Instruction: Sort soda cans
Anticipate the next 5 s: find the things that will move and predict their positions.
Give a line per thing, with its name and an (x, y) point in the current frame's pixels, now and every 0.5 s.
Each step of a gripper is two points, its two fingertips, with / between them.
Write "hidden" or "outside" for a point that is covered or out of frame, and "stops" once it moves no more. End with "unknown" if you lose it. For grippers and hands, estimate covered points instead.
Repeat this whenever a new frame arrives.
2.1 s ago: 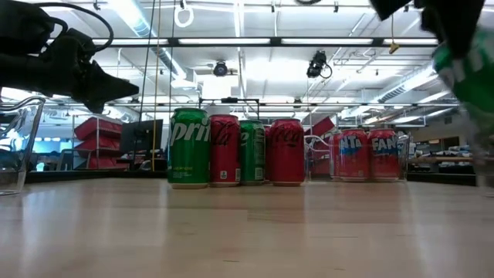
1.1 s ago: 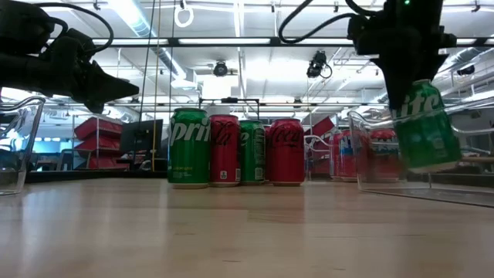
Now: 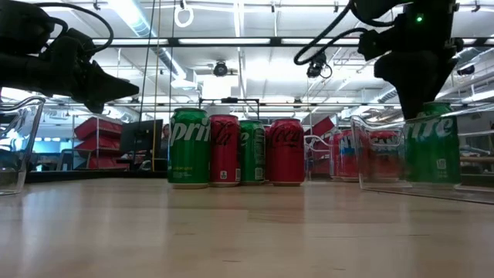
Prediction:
green Sprite can: (189, 148) (189, 148) (189, 148) (189, 148) (186, 148) (188, 136) (234, 110) (322, 90) (410, 70) (464, 90) (477, 128)
robot's right gripper: (410, 121)/(427, 106) (326, 79)/(340, 81) (208, 66)/(220, 78) (180, 103)/(192, 109) (177, 121)/(188, 125) (176, 111)/(182, 115) (208, 51)/(213, 65) (289, 8)/(298, 22) (379, 29)/(392, 37) (437, 64)/(458, 67) (455, 110)/(482, 107)

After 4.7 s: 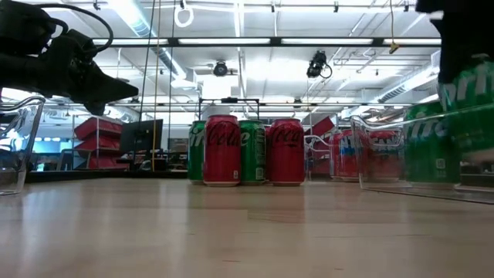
green Sprite can: (477, 108) (477, 142) (485, 142) stops
green Sprite can: (249, 152) (249, 152) (249, 152) (249, 152) (249, 152) (249, 152) (249, 152) (248, 144) (247, 134) (307, 83) (416, 71)
red Coca-Cola can: (222, 151) (222, 151) (222, 151) (222, 151) (222, 151) (222, 151) (222, 151) (214, 150) (205, 149) stops
robot's left gripper: (136, 93)/(136, 92) (136, 93)/(136, 92) (136, 93)/(136, 93) (136, 92)/(136, 92) (136, 91)/(136, 91) (142, 81)/(142, 81) (165, 89)/(165, 89) (168, 94)/(168, 94) (167, 96)/(167, 96) (167, 96)/(167, 96) (170, 88)/(170, 88)
robot's right gripper: (446, 83)/(469, 82) (453, 118)/(479, 115) (467, 113)/outside (403, 63)/(422, 65) (266, 20)/(275, 39) (251, 87)/(260, 94) (244, 115)/(254, 118) (244, 126)/(251, 129) (243, 117)/(248, 123) (293, 30)/(299, 48) (412, 27)/(420, 40)

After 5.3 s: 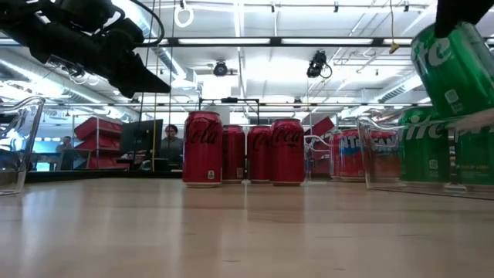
green Sprite can: (485, 142) (476, 142) (466, 141) stops
green Sprite can: (458, 76) (429, 113) (402, 132) (396, 141) stops
green Sprite can: hidden hidden hidden hidden hidden hidden hidden hidden hidden (206, 131) (223, 88)
clear plastic bin: (445, 151) (436, 148) (433, 144) stops
robot's left gripper: (170, 89)/(170, 88) (169, 90)/(169, 90) (167, 96)/(167, 95) (173, 80)/(173, 80) (190, 84)/(190, 84) (200, 96)/(201, 94) (202, 104)/(205, 97) (203, 125)/(208, 119) (206, 137)/(209, 135) (207, 113)/(209, 111) (226, 69)/(226, 61)
robot's right gripper: (441, 39)/(450, 48) (400, 64)/(413, 74) (377, 103)/(388, 103) (387, 110)/(399, 108) (387, 89)/(391, 91) (352, 59)/(353, 64) (354, 61)/(351, 65) (354, 60)/(351, 65) (358, 63)/(355, 66) (381, 61)/(381, 61) (452, 71)/(452, 71)

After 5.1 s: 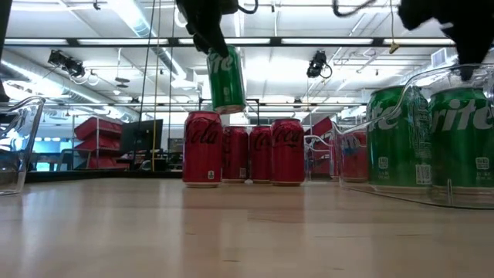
green Sprite can: (462, 141) (462, 141) (433, 140) (425, 140) (422, 140) stops
green Sprite can: (399, 141) (399, 141) (370, 139) (363, 139) stops
green Sprite can: (226, 80) (228, 76) (252, 67) (304, 79) (318, 102) (321, 127) (325, 146) (327, 145) stops
clear plastic bin: (432, 142) (432, 142) (415, 139) (409, 138) stops
robot's left gripper: (227, 65)/(227, 57) (229, 61)/(229, 51) (251, 54)/(250, 39) (305, 56)/(304, 40) (319, 95)/(320, 86) (321, 122)/(322, 117) (322, 124)/(324, 117) (317, 81)/(317, 73) (277, 56)/(275, 49) (297, 45)/(297, 43) (315, 30)/(315, 28)
robot's right gripper: (470, 80)/(470, 80) (473, 136)/(473, 136) (436, 142)/(436, 142) (420, 120)/(420, 120) (427, 107)/(427, 107) (428, 107)/(428, 107) (428, 107)/(428, 107) (428, 107)/(428, 107) (398, 96)/(398, 96) (345, 67)/(345, 67) (320, 50)/(320, 50)

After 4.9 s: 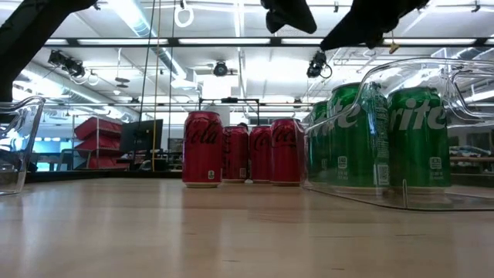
robot's left gripper: (314, 30)/(314, 29) (309, 36)/(310, 35) (317, 33)/(317, 33) (292, 34)/(292, 34) (316, 22)/(316, 22) (290, 30)/(290, 30) (194, 53)/(194, 53) (192, 65)/(192, 65) (198, 76)/(201, 71) (203, 80)/(214, 65) (199, 101)/(218, 85)
robot's right gripper: (322, 48)/(322, 48) (327, 46)/(327, 46) (348, 39)/(348, 39) (362, 36)/(362, 36) (365, 33)/(365, 33) (362, 33)/(362, 33) (342, 47)/(342, 47) (334, 55)/(334, 55) (329, 54)/(329, 54) stops

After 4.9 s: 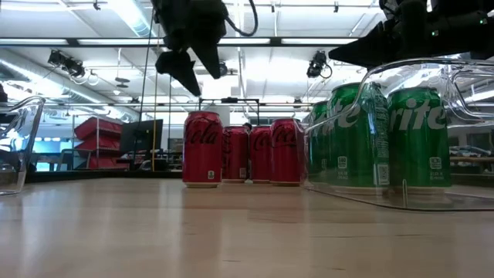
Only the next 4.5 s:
red Coca-Cola can: (203, 149) (203, 149) (201, 149) (198, 120) (176, 86) (101, 48) (22, 32) (21, 71) (88, 94) (142, 109)
clear plastic bin: (12, 145) (12, 145) (12, 145) (12, 145) (12, 145) (12, 145) (12, 145) (22, 146) (61, 142) (93, 139)
robot's left gripper: (200, 96)/(218, 78) (196, 121)/(213, 112) (192, 141)/(207, 137) (196, 135)/(204, 128) (163, 91)/(168, 79) (85, 55)/(92, 41) outside outside (134, 100)/(149, 98) (113, 116)/(123, 120)

